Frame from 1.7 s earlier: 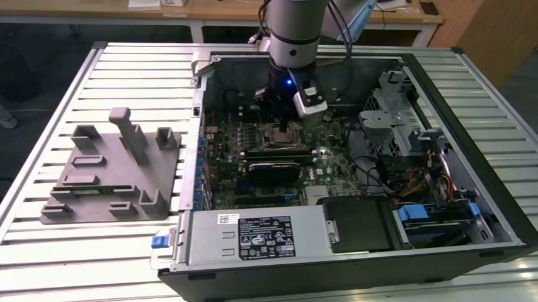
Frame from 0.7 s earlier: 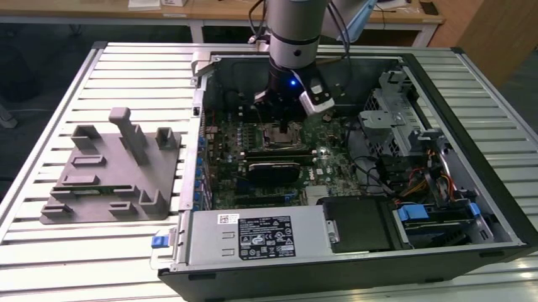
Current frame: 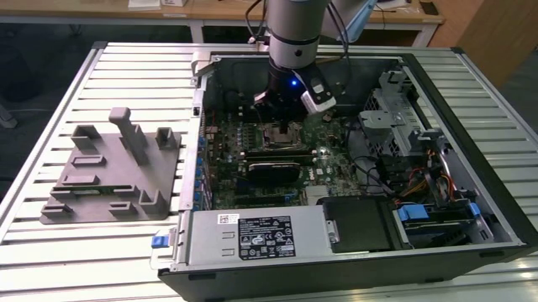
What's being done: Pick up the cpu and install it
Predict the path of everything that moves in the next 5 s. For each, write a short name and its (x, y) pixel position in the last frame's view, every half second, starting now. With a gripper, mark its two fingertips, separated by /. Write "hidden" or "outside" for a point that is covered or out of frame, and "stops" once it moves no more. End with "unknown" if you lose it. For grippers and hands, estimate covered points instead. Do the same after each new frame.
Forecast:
gripper: (282, 134)/(282, 134) (279, 134)/(279, 134) (275, 135)/(274, 135) (272, 137)/(272, 137) (270, 138)/(269, 138) (269, 139)/(269, 139) (269, 139)/(269, 139) (269, 139)/(269, 139) (269, 139)/(269, 139) (269, 137)/(269, 137) (270, 134)/(269, 134)

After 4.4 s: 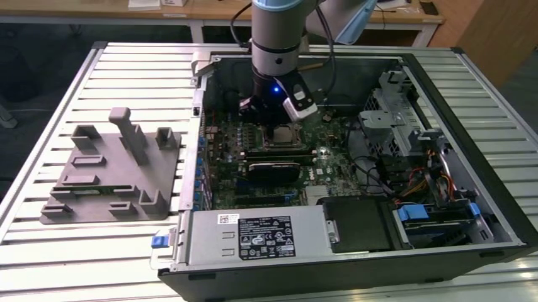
gripper: (269, 138)/(269, 138) (270, 135)/(269, 135) (270, 132)/(270, 132) (271, 132)/(271, 132) (277, 132)/(277, 132) (282, 132)/(282, 132) (283, 132)/(282, 132) (283, 130)/(283, 130) stops

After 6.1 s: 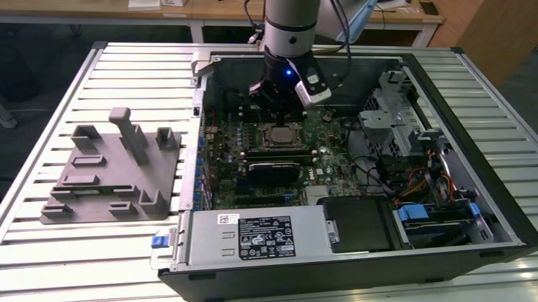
gripper: (279, 127)/(279, 127) (272, 128)/(272, 128) (264, 128)/(263, 128) (256, 128)/(256, 128) (253, 127)/(252, 127) (250, 125)/(250, 125) (249, 122)/(249, 122) (249, 118)/(249, 118) (249, 113)/(248, 113) stops

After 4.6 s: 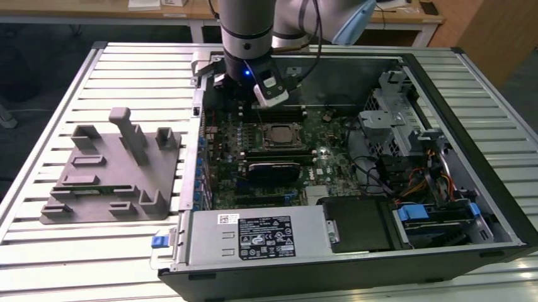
thin metal socket lever: (259, 115) (264, 114) (268, 115) (272, 116) (277, 117) stops
gripper: (249, 112)/(248, 112) (253, 112)/(252, 112) (261, 112)/(260, 112) (269, 112)/(269, 112) (275, 112)/(275, 112) (276, 113)/(276, 113) (277, 113)/(276, 113) (278, 114)/(278, 114) (280, 115)/(280, 115) stops

